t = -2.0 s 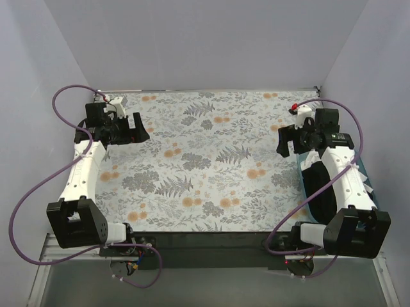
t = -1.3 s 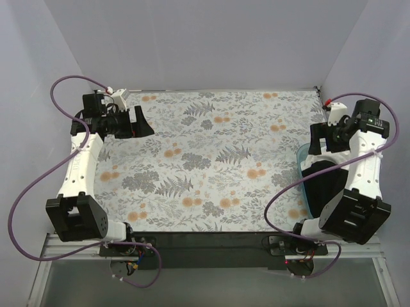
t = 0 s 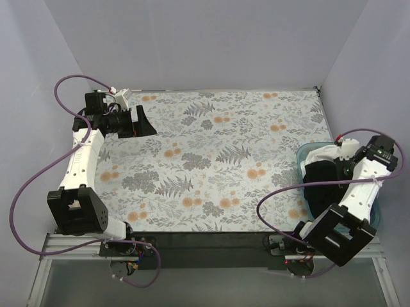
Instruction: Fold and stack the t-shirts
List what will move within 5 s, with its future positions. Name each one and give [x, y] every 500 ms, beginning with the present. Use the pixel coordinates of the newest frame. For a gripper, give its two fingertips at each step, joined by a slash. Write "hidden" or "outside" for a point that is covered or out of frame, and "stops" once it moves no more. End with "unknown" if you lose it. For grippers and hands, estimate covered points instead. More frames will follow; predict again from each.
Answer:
black t-shirt: [329, 188] [332, 147] [250, 95] [178, 162] [176, 163] [176, 163] [177, 164] [182, 166] [188, 169] stops
robot's left gripper: [140, 133]/[157, 132] [141, 133]/[157, 130] [132, 125]/[145, 118] [127, 127]/[143, 126] [127, 151]/[145, 151] [123, 160]/[142, 159] [119, 151]/[138, 147] [119, 118]/[132, 116] [141, 120]/[154, 121] [143, 114]/[152, 116] [149, 119]/[154, 120]
robot's right gripper: [339, 187]/[339, 187] [352, 108]/[352, 108] [262, 63]/[262, 63] [261, 119]/[271, 115] [235, 161]/[241, 156] [220, 165]/[225, 161] [217, 162]/[217, 162] [244, 180]/[244, 180] [247, 161]/[257, 153] [246, 151]/[256, 147] [245, 146]/[254, 142]

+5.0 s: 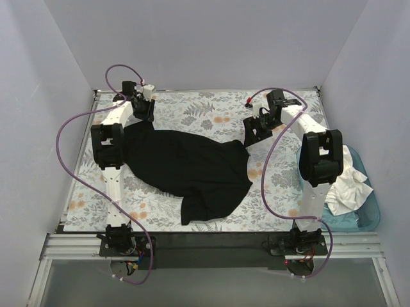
black t-shirt: [188, 169] [188, 169] [188, 169] [190, 168] [194, 170] [197, 179] [199, 186] stops
robot's left gripper: [149, 119]/[154, 120] [150, 120]/[151, 120] [151, 117]/[152, 117] [151, 119]/[152, 119] [123, 130]/[124, 130] [127, 142]/[128, 142] stops
robot's right gripper: [245, 146]/[254, 142] [242, 143]/[252, 140] [236, 144]/[245, 142] [235, 135]/[235, 135] [234, 189]/[234, 189] [241, 184]/[243, 173] [227, 164]/[233, 160] [220, 169]/[226, 167] [219, 166]/[219, 166] [222, 192]/[223, 191] [225, 182]/[227, 176]

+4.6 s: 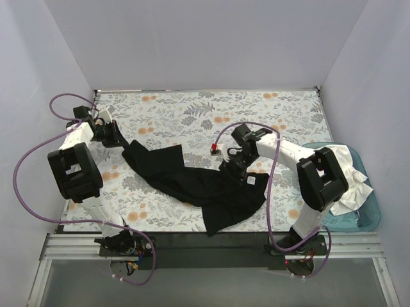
black t-shirt: [199, 186] [199, 186] [199, 186] [199, 186] [198, 175] [193, 145] [186, 105] [179, 108] [182, 158] [193, 178] [194, 162]
robot's left gripper: [128, 144]/[129, 144] [128, 144]/[129, 144] [129, 145]/[129, 144] [129, 145]/[129, 145] [122, 130]/[123, 130] [104, 93]/[105, 92] [37, 33]/[39, 33] outside [66, 85]/[68, 85] [123, 124]/[124, 124] [116, 101]/[121, 101]
robot's right gripper: [226, 193]/[228, 186] [221, 184]/[223, 175] [214, 194]/[214, 181] [212, 193]/[212, 187] [221, 159]/[221, 159] [254, 91]/[254, 91] [313, 25]/[313, 25] outside [277, 72]/[277, 72] [244, 102]/[244, 102] [243, 85]/[246, 81]

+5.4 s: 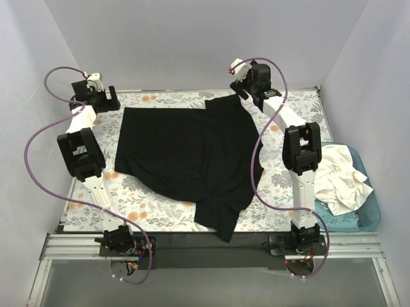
black t-shirt: [193, 158] [193, 158] [193, 158] [192, 158] [190, 160] [189, 161] [189, 161] [189, 166] [192, 169] stops
robot's left gripper: [103, 106]/[120, 104] [115, 135]/[129, 133] [120, 153]/[131, 151] [122, 162]/[123, 162] [113, 196]/[116, 196] [110, 164]/[122, 164] [126, 181]/[134, 180] [121, 186]/[130, 187] [117, 115]/[133, 116] [125, 112]/[137, 110] [126, 115]/[138, 112]
robot's right gripper: [244, 88]/[258, 74] [243, 125]/[255, 112] [247, 164]/[256, 154] [251, 173]/[261, 163] [254, 172]/[264, 161] [241, 187]/[243, 181] [250, 204]/[252, 198] [257, 215]/[257, 209] [244, 125]/[251, 115] [245, 112]/[256, 106] [239, 110]/[250, 106]

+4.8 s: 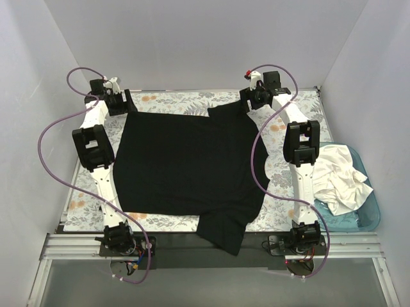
black t-shirt: [192, 169] [192, 169] [192, 169] [192, 169] [192, 169] [192, 167] [191, 164] [191, 169] [191, 173] [191, 176] [191, 178]
robot's left gripper: [125, 113]/[138, 110] [124, 112]/[137, 110] [130, 112]/[136, 112] [130, 110]/[136, 110] [133, 110]/[134, 110] [134, 110]/[135, 109] [124, 102]/[125, 102] [122, 114]/[123, 114] [118, 117]/[119, 117] [120, 133]/[121, 133] [121, 138]/[122, 138]
robot's right gripper: [240, 109]/[251, 104] [238, 108]/[247, 104] [238, 108]/[240, 108] [238, 107]/[238, 107] [237, 106]/[237, 106] [239, 90]/[239, 90] [240, 101]/[240, 101] [241, 111]/[241, 111] [239, 127]/[239, 127] [236, 145]/[236, 145] [234, 155]/[234, 155]

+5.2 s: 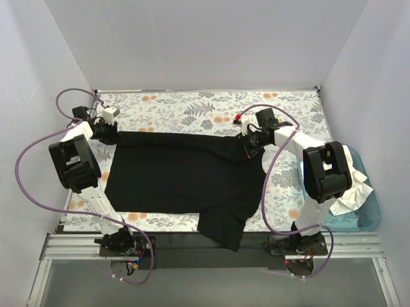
robot's left gripper: [120, 140]/[121, 141] [124, 132]/[129, 136] [197, 125]/[201, 132] [210, 136]/[215, 142] [215, 141]/[219, 146] [214, 151]/[215, 152] [207, 164]/[207, 169] [208, 158]/[206, 171] [179, 128]/[184, 132] [129, 134]/[138, 133] [127, 137]/[136, 136]
robot's right gripper: [235, 159]/[235, 159] [234, 164]/[241, 155] [254, 140]/[263, 138] [253, 140]/[261, 140] [253, 138]/[258, 139] [255, 138]/[259, 139] [258, 141]/[260, 141] [255, 141]/[261, 141] [253, 132]/[258, 131] [248, 144]/[253, 141] [254, 136]/[259, 133]

